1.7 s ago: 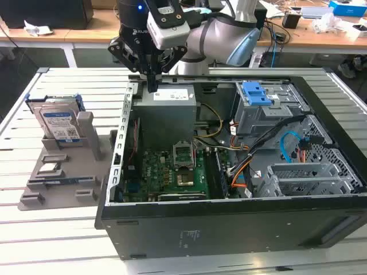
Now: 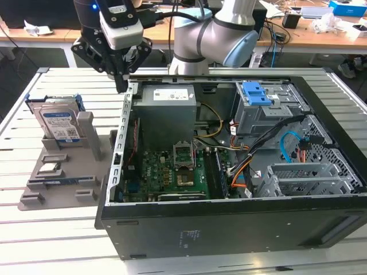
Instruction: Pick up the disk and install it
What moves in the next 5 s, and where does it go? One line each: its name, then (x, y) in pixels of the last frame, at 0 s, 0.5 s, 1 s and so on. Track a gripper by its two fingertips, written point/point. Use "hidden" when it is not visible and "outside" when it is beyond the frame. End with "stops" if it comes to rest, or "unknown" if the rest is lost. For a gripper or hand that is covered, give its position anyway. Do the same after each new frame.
gripper: (125, 89)/(124, 89) (117, 89)/(116, 89) (109, 89)/(108, 89) (100, 89)/(100, 89) (94, 89)/(94, 89) (88, 89)/(88, 89) (81, 90)/(81, 90) (71, 90)/(71, 90) (64, 90)/(64, 90) (56, 90)/(56, 90) (49, 90)/(49, 90)

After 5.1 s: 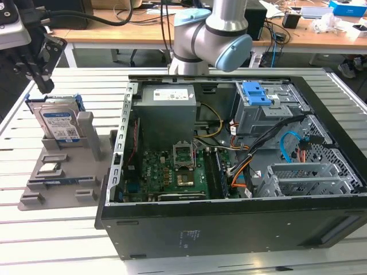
gripper: (48, 90)/(48, 90) (41, 90)/(41, 90) (32, 90)/(32, 90) (22, 90)/(22, 90) (12, 90)/(12, 90) (5, 90)/(5, 90) (1, 90)/(1, 90) stops

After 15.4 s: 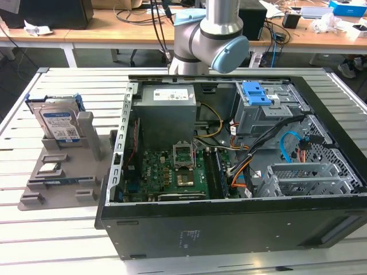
gripper: outside outside (4, 79)/outside (9, 76)/(0, 90) (12, 78)/(4, 92) (15, 81)/(7, 95) (17, 82)/(9, 96) (18, 84)/(11, 98) (20, 85)/(12, 99) (22, 87)/(14, 101) (24, 89)/(17, 103)

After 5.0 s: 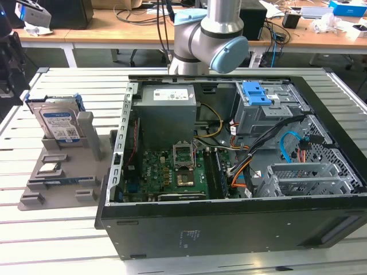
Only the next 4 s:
gripper: (24, 89)/(17, 103) (27, 93)/(21, 107) (34, 92)/(28, 106) (41, 91)/(35, 104) (45, 92)/(39, 105) (49, 95)/(43, 108) (53, 100)/(47, 113) (55, 104)/(50, 117) (57, 107)/(52, 119)

